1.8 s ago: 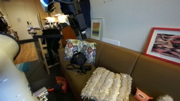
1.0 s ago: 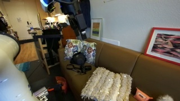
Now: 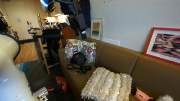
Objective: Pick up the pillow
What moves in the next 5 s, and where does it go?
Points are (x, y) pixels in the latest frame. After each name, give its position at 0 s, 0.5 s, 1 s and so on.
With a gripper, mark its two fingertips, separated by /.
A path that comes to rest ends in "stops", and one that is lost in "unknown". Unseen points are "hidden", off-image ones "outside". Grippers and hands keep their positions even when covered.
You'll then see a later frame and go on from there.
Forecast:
black robot gripper: (79, 39)/(85, 39) (79, 39)/(85, 39) (79, 39)/(85, 38) (80, 39)/(85, 38) (89, 41)/(97, 42) (102, 45)/(111, 48) (114, 53)/(125, 58) (127, 69)/(139, 74) (139, 85)/(152, 91) (137, 93)/(150, 99) (126, 96)/(136, 100)

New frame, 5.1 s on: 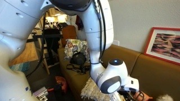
black robot gripper: (123, 97)/(133, 100) (113, 96)/(122, 100) (107, 97)/(116, 100) (104, 94)/(112, 99) (101, 91)/(109, 96) (98, 89)/(106, 93) (99, 89)/(106, 93) (100, 91)/(108, 96) (102, 93)/(108, 97) (104, 94)/(108, 96) (106, 94)/(108, 95)

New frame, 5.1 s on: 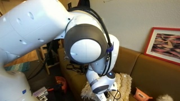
cream shaggy pillow: (107, 86) (109, 85) (108, 83) (97, 92) hidden hidden (73, 100) stops
black robot gripper: (106, 93)/(108, 95) (107, 80)/(109, 81) (114, 62)/(116, 63) (139, 45)/(141, 46) (153, 49)/(155, 50) (160, 58)/(163, 59) (156, 63)/(159, 64) (154, 66)/(157, 68) stops

